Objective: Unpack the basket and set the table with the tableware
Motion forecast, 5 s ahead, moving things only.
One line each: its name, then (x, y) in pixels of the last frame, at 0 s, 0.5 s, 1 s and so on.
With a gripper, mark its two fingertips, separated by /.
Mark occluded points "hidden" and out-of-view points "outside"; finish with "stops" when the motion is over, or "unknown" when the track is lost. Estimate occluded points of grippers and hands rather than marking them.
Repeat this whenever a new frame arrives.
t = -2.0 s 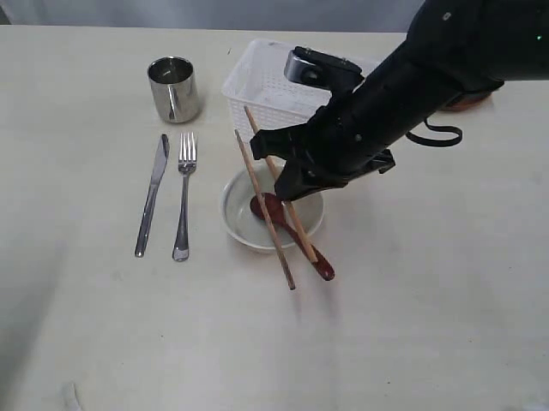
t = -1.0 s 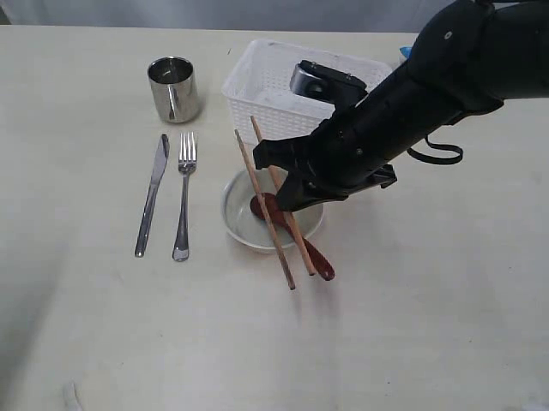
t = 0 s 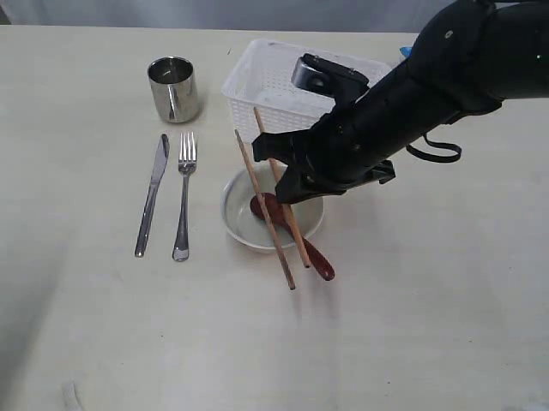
light wooden chopstick: (281, 187) (280, 193) (280, 192) (280, 199) (280, 206) stops
white plastic basket: (306, 102) (306, 102) (306, 102) (306, 102) (306, 102) (306, 102) (306, 102) (306, 102) (308, 100) (310, 98) (323, 21)
robot's right gripper: (281, 195)/(285, 195) (280, 200)/(284, 201) (280, 199)/(285, 200) (281, 205)/(285, 205) (280, 213)/(284, 213) (273, 217)/(292, 219) (252, 136)/(276, 139) (305, 77)/(326, 68) (295, 122)/(320, 105) (306, 126)/(316, 118) (306, 19)/(307, 18)

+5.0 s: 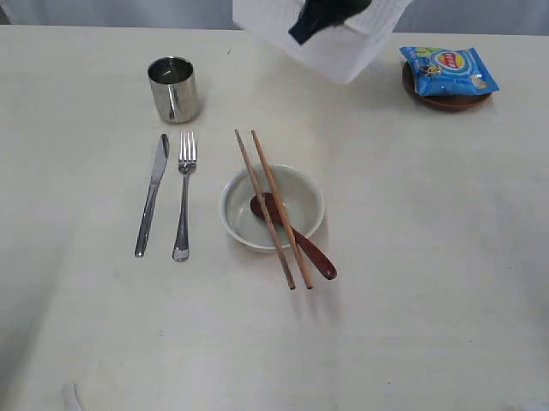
white plastic basket: (323, 21) (534, 9) (539, 74) (500, 69) (450, 67) (432, 78) (415, 89) (405, 96) stops
blue bag of chips: (449, 71) (449, 71) (448, 71) (411, 73) (348, 80) (321, 86) (295, 92) (279, 96) stops
brown wooden plate: (447, 84) (447, 84) (445, 84) (408, 85) (346, 90) (320, 97) (294, 104) (278, 108) stops
robot's right gripper: (306, 19)/(307, 18) outside (543, 77)/(544, 77) (452, 64)/(453, 64) (379, 74)/(380, 74) (330, 81)/(331, 81) (353, 77)/(354, 77) (349, 96)/(350, 96) (347, 97)/(348, 97) (346, 97)/(348, 98) (332, 92)/(360, 95)

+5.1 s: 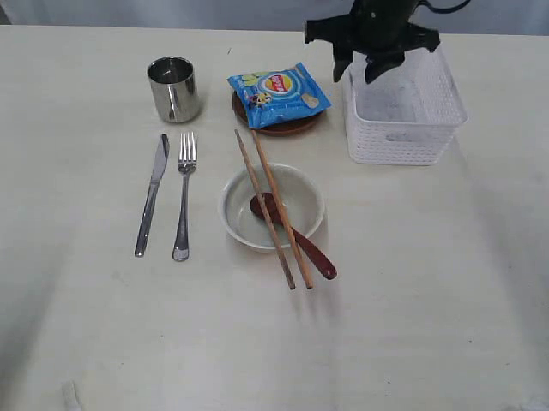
dark red wooden spoon: (293, 233) (293, 233) (293, 233) (293, 233) (293, 233) (293, 233) (296, 231) (302, 228) stops
robot's right gripper: (334, 79)/(366, 81) (337, 7)/(355, 5) (274, 126)/(275, 126) (249, 190)/(289, 177) (239, 200)/(278, 188) (246, 205)/(284, 192) (255, 210)/(278, 202) (261, 208)/(272, 204) (250, 211)/(282, 200) (254, 161)/(286, 147) (348, 29)/(348, 29)

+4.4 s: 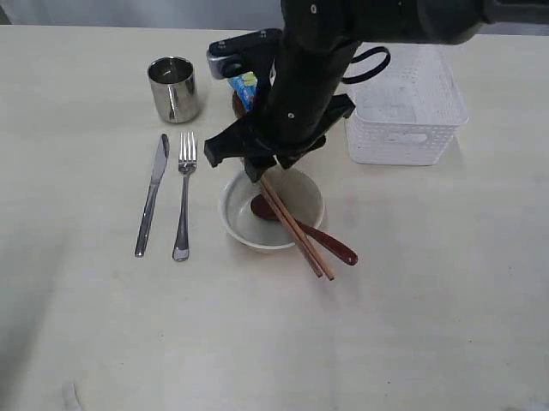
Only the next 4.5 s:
robot's right gripper: (250, 177)/(282, 164) (332, 54)/(332, 54) (386, 22)/(386, 22) (396, 16)/(396, 16) outside outside outside outside stops

